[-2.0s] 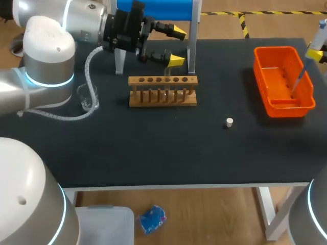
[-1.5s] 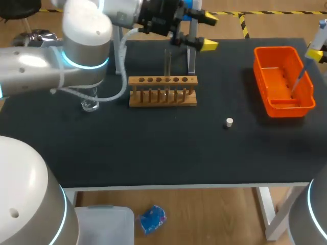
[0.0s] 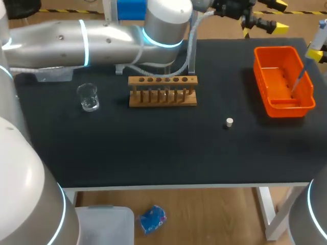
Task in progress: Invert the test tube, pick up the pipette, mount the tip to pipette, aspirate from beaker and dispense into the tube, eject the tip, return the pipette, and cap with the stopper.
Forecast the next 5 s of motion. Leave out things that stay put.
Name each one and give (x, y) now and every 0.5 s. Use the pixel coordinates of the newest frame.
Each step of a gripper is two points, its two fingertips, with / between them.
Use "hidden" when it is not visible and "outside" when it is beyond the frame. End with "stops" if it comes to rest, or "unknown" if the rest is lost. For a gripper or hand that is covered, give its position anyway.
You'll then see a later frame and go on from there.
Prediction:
clear pipette tip: (295, 86) (295, 86) (295, 86) (295, 86) (295, 86) (295, 86) (295, 86) (296, 87) (296, 88) (295, 89) (290, 103)
robot's left gripper: (288, 8)/(289, 28) (311, 12)/(311, 17) (317, 14)/(317, 14) (322, 12)/(322, 12) outside outside outside (326, 19)/(326, 19) (326, 22)/(326, 22) (326, 23)/(326, 23) (324, 26)/(324, 26)

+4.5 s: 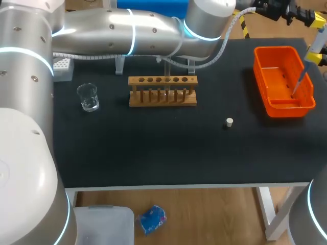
clear pipette tip: (295, 89) (290, 103) hidden hidden hidden hidden hidden hidden hidden hidden hidden
robot's left gripper: (326, 23)/(326, 23) (324, 26)/(324, 26) (326, 23)/(326, 23) outside outside outside (326, 6)/(326, 24) (294, 18)/(297, 36) (284, 23)/(289, 43) (234, 40)/(242, 62) (214, 60)/(221, 80)

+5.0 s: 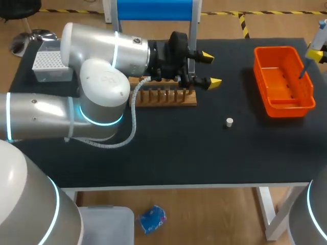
grey and blue pipette: (316, 48) (316, 48) (316, 48) (316, 48) (315, 48) (302, 51) (270, 67) (242, 81) (224, 87) (205, 93) (202, 92)
robot's left gripper: (214, 60)/(221, 80) (215, 63)/(222, 83) (203, 72)/(210, 93) (199, 76)/(205, 98) stops
robot's right gripper: (306, 50)/(307, 45) (306, 50)/(307, 45) (306, 50)/(307, 45) (306, 50)/(307, 45) (306, 50)/(307, 45) (304, 48)/(304, 43) (257, 77)/(256, 72) (227, 97)/(226, 91) (208, 102)/(208, 97) (196, 103)/(196, 97) (190, 98)/(190, 92)

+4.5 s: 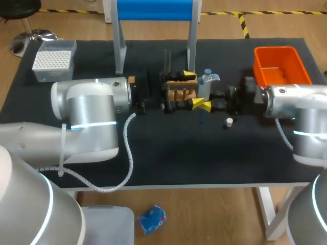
grey and blue pipette: (205, 93) (202, 92) (199, 90) (198, 90) (198, 91) (198, 91) (198, 91) (198, 91) (167, 72) (146, 59) (146, 59)
robot's left gripper: (197, 77)/(204, 98) (197, 77)/(204, 98) (197, 77)/(204, 98) (199, 83)/(202, 92) (199, 85)/(201, 91) (199, 85)/(201, 91) (199, 85)/(201, 91) (199, 85)/(200, 90) (166, 66)/(170, 72) (145, 53)/(148, 58) (145, 53)/(148, 58)
robot's right gripper: (196, 103)/(196, 97) (190, 98)/(190, 92) (189, 98)/(189, 92) (188, 98)/(188, 92) (188, 102)/(189, 89) (206, 100)/(208, 78) (226, 86)/(229, 64) (226, 86)/(229, 64) (226, 86)/(229, 65) (226, 86)/(229, 65) (222, 72)/(226, 52)

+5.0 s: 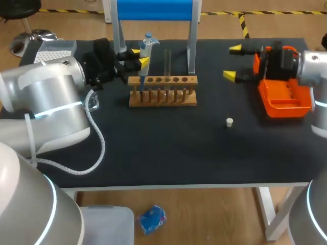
grey and blue pipette: (146, 59) (146, 59) (146, 59) (146, 59) (146, 58) (128, 37) (115, 23) (117, 21) (117, 18) (116, 14) (119, 14)
robot's left gripper: (145, 53)/(148, 58) (145, 53)/(148, 58) (145, 53)/(148, 58) (145, 53)/(148, 58) (146, 51)/(149, 56) (127, 31)/(131, 35) (114, 16)/(119, 20) (117, 12)/(121, 16) (114, 9)/(118, 12) outside/(118, 3) (118, 3)/(124, 5)
robot's right gripper: (222, 72)/(226, 52) (195, 37)/(201, 19) (175, 28)/(182, 12) (169, 27)/(177, 11) stops

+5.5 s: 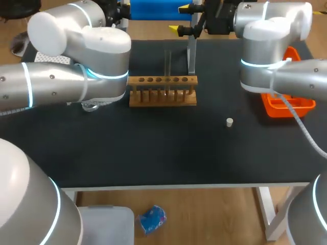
grey and blue pipette: (124, 15) (127, 16) (126, 16) (128, 17) (129, 18) (129, 20) stops
robot's left gripper: (122, 4)/(128, 5) (124, 10)/(130, 11) (122, 9)/(128, 10) (123, 11)/(130, 12) (124, 13)/(130, 13) (122, 14)/(133, 16) (120, 9)/(142, 13) outside/(142, 3) outside outside/(112, 3) outside/(104, 5)
robot's right gripper: (168, 27)/(176, 11) (168, 27)/(176, 11) (168, 27)/(176, 11) (168, 27)/(176, 11) (168, 27)/(176, 11) (168, 27)/(176, 11) (168, 27)/(176, 11) (168, 27)/(176, 11) (168, 27)/(176, 11) (168, 27)/(176, 11) (175, 36)/(181, 18)

